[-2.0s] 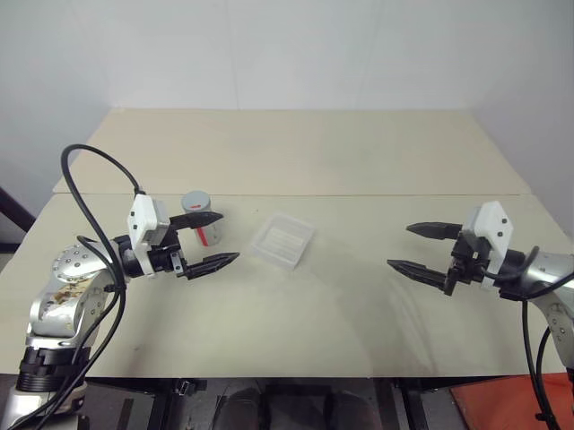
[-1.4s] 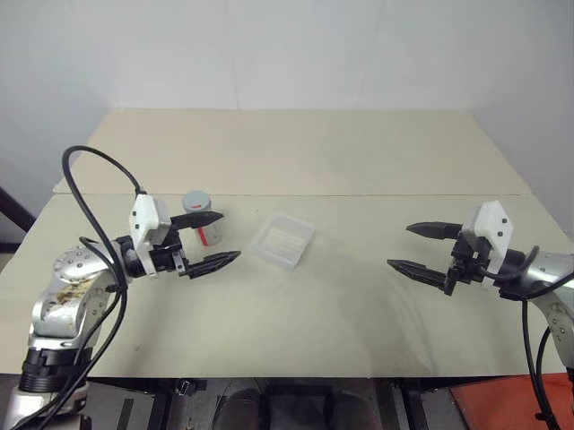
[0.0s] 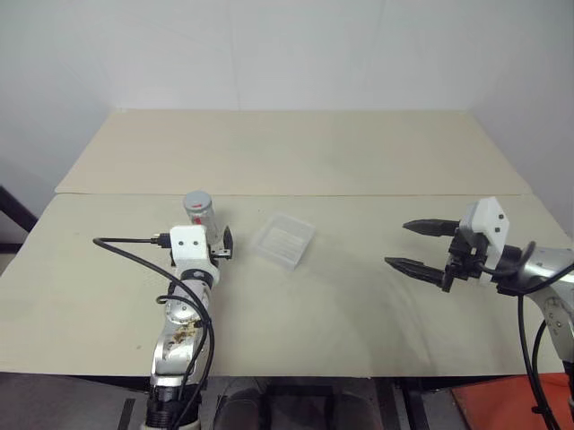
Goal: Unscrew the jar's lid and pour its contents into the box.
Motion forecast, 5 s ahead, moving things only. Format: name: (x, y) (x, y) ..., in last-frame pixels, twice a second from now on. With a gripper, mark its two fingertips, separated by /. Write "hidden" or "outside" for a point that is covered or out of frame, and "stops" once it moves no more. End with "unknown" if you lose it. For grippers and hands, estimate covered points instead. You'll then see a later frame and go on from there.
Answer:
silver jar with red label: (203, 222) (203, 222) (203, 222) (203, 217) (205, 207) (224, 208) (272, 217) (293, 224) stops
gray lid with red mark: (196, 201) (196, 201) (196, 201) (197, 194) (198, 183) (219, 182) (271, 194) (294, 201) stops
left gripper: (180, 228)/(227, 226) (181, 216)/(227, 215) (183, 205)/(228, 205) (188, 194)/(228, 198) (194, 182)/(226, 192) (227, 184)/(248, 201) (284, 197)/(292, 222) (309, 205)/(313, 233) (311, 204)/(315, 232) stops
right gripper: (403, 226)/(385, 259) (404, 225)/(385, 259) (405, 224)/(386, 258) (404, 221)/(385, 255) (401, 215)/(381, 250) (380, 204)/(361, 241) (323, 183)/(304, 219) (298, 177)/(279, 212) (293, 180)/(276, 215) (291, 180)/(275, 214) (286, 187)/(277, 218)

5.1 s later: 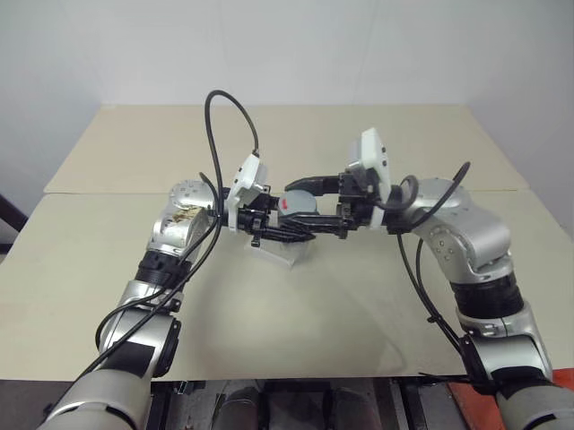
silver jar with red label: (295, 227) (294, 240) (291, 238) (286, 231) (285, 225) (284, 220) (277, 219) (268, 218) stops
gray lid with red mark: (297, 204) (295, 213) (291, 212) (286, 206) (285, 201) (284, 196) (276, 195) (266, 194) stops
left gripper: (312, 210)/(316, 237) (313, 221)/(314, 252) (310, 220)/(309, 248) (307, 213)/(305, 238) (304, 206)/(305, 232) (300, 199)/(305, 225) (294, 200)/(297, 225) (287, 201)/(289, 225) stops
right gripper: (284, 188)/(278, 219) (271, 202)/(287, 233) (279, 194)/(296, 236) (286, 185)/(290, 226) (282, 177)/(274, 215) (278, 169)/(257, 203) (293, 166)/(276, 199) (311, 160)/(299, 193) (278, 167)/(268, 203) (265, 169)/(255, 205) (284, 166)/(271, 200)

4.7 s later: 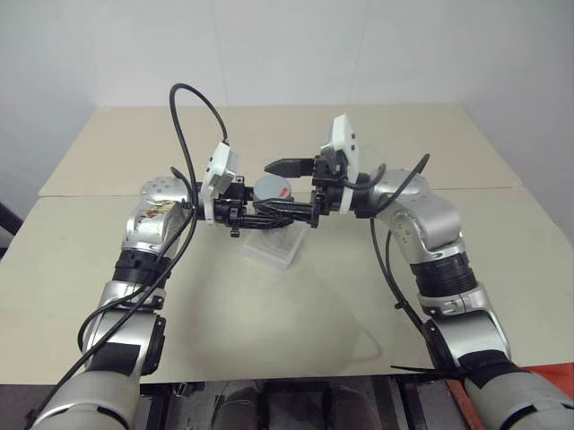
right gripper: (264, 168)/(253, 204) (297, 165)/(283, 197) (311, 163)/(296, 195) (284, 166)/(270, 201) (268, 167)/(255, 204) (276, 169)/(264, 205) (298, 171)/(285, 204) (305, 166)/(291, 202) (279, 167)/(264, 204) (265, 168)/(250, 204) (275, 170)/(261, 206)

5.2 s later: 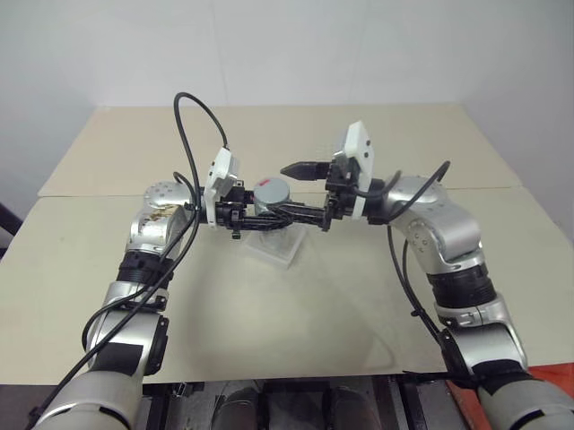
silver jar with red label: (273, 216) (271, 217) (274, 216) (274, 217) (273, 217) (271, 219) (271, 219) (271, 226) (266, 228) (254, 214) (249, 201)
gray lid with red mark: (272, 192) (270, 192) (273, 192) (273, 192) (272, 192) (271, 194) (270, 194) (277, 180) (307, 177) (355, 232) (367, 249)
left gripper: (290, 198)/(293, 222) (290, 200)/(292, 224) (292, 199)/(295, 222) (291, 198)/(294, 223) (290, 199)/(294, 224) (289, 201)/(292, 226) (288, 201)/(292, 226) (288, 209)/(291, 233) (283, 213)/(286, 235) (270, 198)/(274, 218) (263, 186)/(269, 208)
right gripper: (280, 171)/(266, 207) (310, 169)/(294, 201) (298, 173)/(282, 209) (276, 172)/(259, 206) (270, 174)/(253, 208) (269, 175)/(253, 207) (267, 179)/(253, 206) (272, 163)/(260, 191) (303, 161)/(289, 185) (353, 220)/(337, 234) (366, 230)/(346, 251)

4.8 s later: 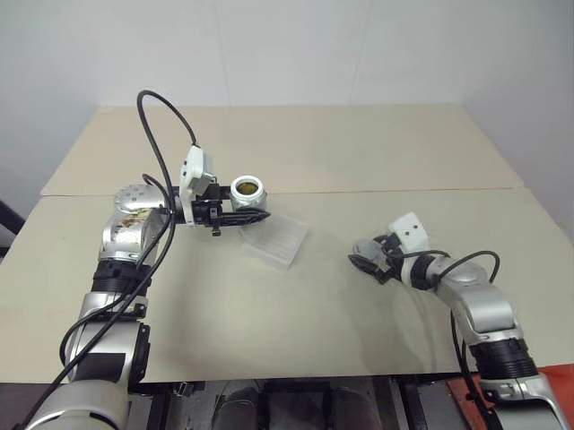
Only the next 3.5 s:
silver jar with red label: (250, 210) (248, 189) (265, 131) (252, 144) (240, 157) (228, 168) (220, 194) (217, 205)
left gripper: (265, 193)/(270, 214) (258, 176)/(268, 198) (274, 121)/(290, 126) (254, 132)/(275, 142) (234, 143)/(260, 158) (213, 154)/(244, 162) (204, 184)/(244, 197) (198, 197)/(242, 212)
right gripper: (371, 239)/(348, 256) (359, 215)/(343, 243) (326, 218)/(313, 243) (328, 214)/(315, 239) (330, 209)/(316, 234) (333, 207)/(318, 232) (334, 210)/(320, 235) (335, 211)/(321, 236)

